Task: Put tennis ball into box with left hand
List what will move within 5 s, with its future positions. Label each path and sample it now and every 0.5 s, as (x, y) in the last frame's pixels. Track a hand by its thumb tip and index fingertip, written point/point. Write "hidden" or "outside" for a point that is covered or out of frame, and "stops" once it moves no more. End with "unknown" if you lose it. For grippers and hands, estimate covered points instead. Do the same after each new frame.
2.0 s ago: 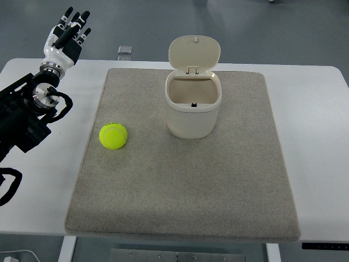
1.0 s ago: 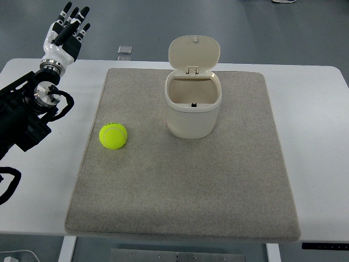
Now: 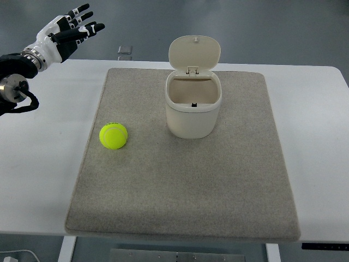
left robot hand: (104, 26)/(88, 5) (104, 41)/(91, 19) (104, 56)/(95, 33) (116, 68)/(111, 44) (132, 78)/(131, 52) (122, 85)/(122, 58) (107, 84)/(106, 56) (107, 93)/(108, 64) (113, 115)/(124, 82) (106, 128)/(122, 94) (104, 135)/(123, 100)

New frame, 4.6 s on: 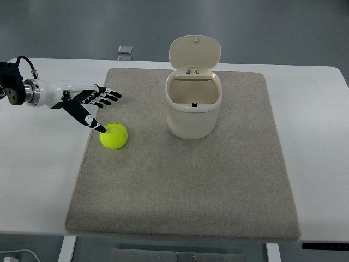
left robot hand: (105, 131)/(121, 96) (104, 136)/(123, 101) (103, 142)/(125, 107) (103, 147)/(127, 112) (105, 150)/(129, 115) (107, 153)/(132, 118) (107, 154)/(133, 120) (108, 154)/(134, 121) (109, 151)/(134, 119) (112, 153)/(137, 120) (115, 151)/(140, 118)

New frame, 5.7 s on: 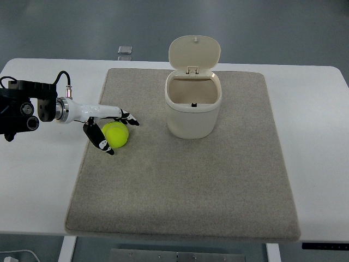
yellow tennis ball: (115, 135) (102, 132) (94, 129) (103, 130) (102, 130) (102, 130) (102, 130) (102, 130) (102, 130) (102, 130) (103, 122)
left robot hand: (113, 153)/(139, 124) (118, 138)/(136, 122) (120, 128)/(135, 112) (116, 136)/(141, 98) (114, 139)/(138, 101) (104, 141)/(129, 105) (101, 144)/(125, 108) (100, 148)/(124, 112) (100, 147)/(122, 117) (102, 145)/(119, 122) (104, 136)/(118, 118)

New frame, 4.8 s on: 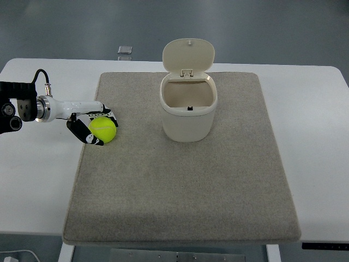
yellow tennis ball: (103, 130) (103, 112) hidden hidden (189, 36) (180, 71) (175, 77) (170, 82) (167, 84) (168, 81) (185, 99)
left robot hand: (103, 144)/(118, 126) (105, 125)/(117, 107) outside outside (193, 53)/(210, 23) (182, 85)/(199, 60) (178, 91)/(193, 67) (174, 96)/(187, 73) (171, 98)/(184, 75) (171, 95)/(184, 69) (173, 89)/(188, 51)

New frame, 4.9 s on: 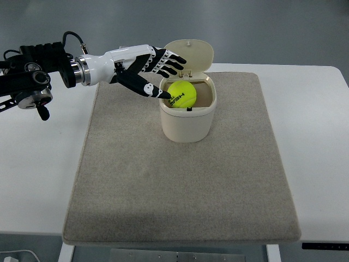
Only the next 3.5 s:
yellow tennis ball: (182, 95) (196, 110) (198, 114) stops
left robot hand: (170, 97)/(185, 62) (181, 66)/(198, 20) outside outside outside outside (35, 23)/(19, 15) (32, 29)/(15, 21)

